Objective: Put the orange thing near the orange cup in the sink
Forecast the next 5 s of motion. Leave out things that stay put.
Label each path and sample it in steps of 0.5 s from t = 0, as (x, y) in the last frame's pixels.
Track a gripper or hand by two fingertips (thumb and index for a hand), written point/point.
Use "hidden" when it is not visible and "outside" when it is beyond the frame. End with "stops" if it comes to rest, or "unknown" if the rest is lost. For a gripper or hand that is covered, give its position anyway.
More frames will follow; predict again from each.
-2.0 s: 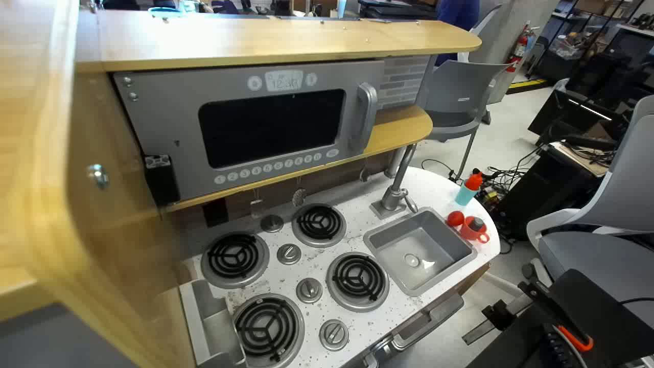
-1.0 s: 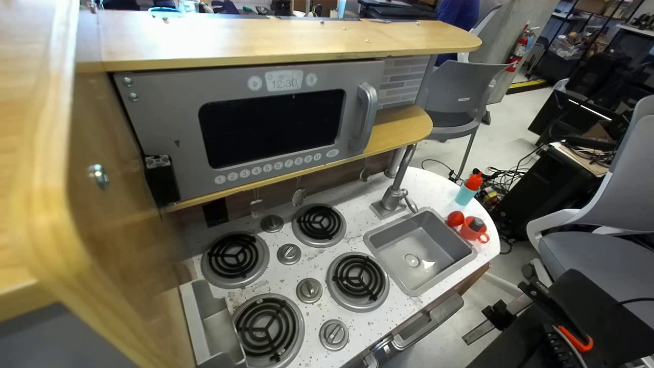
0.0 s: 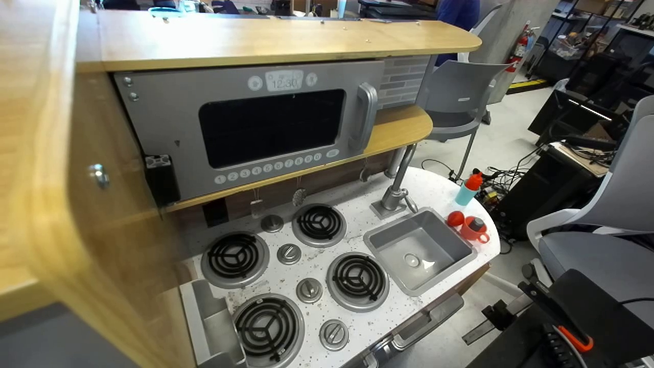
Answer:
human hand: outside outside outside outside outside (649, 222)/(639, 232) (648, 228)/(634, 241) (648, 235)/(628, 250) (647, 235)/(627, 249) (647, 234)/(627, 248) outside
gripper: outside outside (621, 177)/(600, 193) (564, 183)/(545, 199) (521, 174)/(503, 189) (486, 179)/(470, 194) (473, 190)/(457, 205) (464, 200)/(449, 216) (462, 213)/(447, 229) (456, 216)/(446, 226) (458, 210)/(450, 218)

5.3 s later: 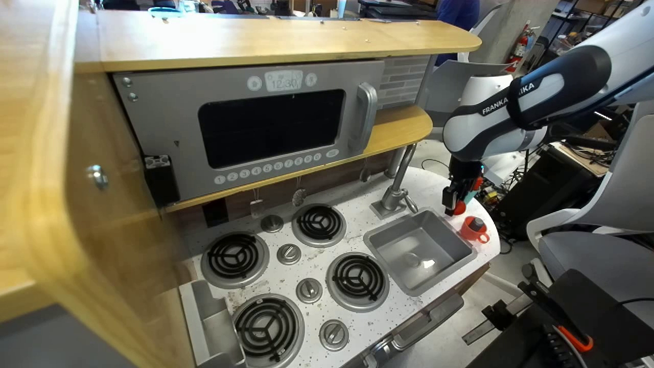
red-orange toy fruit: (457, 208) (452, 202) (453, 206) (450, 217) (448, 227) (446, 238) (442, 247) (438, 251) (436, 254) (426, 261) (422, 258)
gripper: (459, 205)/(450, 213) (452, 198)/(444, 207) (453, 204)/(445, 213) (478, 214)/(470, 224) (457, 223)/(452, 237) (442, 229)/(442, 247) (439, 241)/(442, 258) (433, 244)/(436, 261) (432, 249)/(435, 265) (422, 252)/(426, 268) (419, 244)/(425, 265)

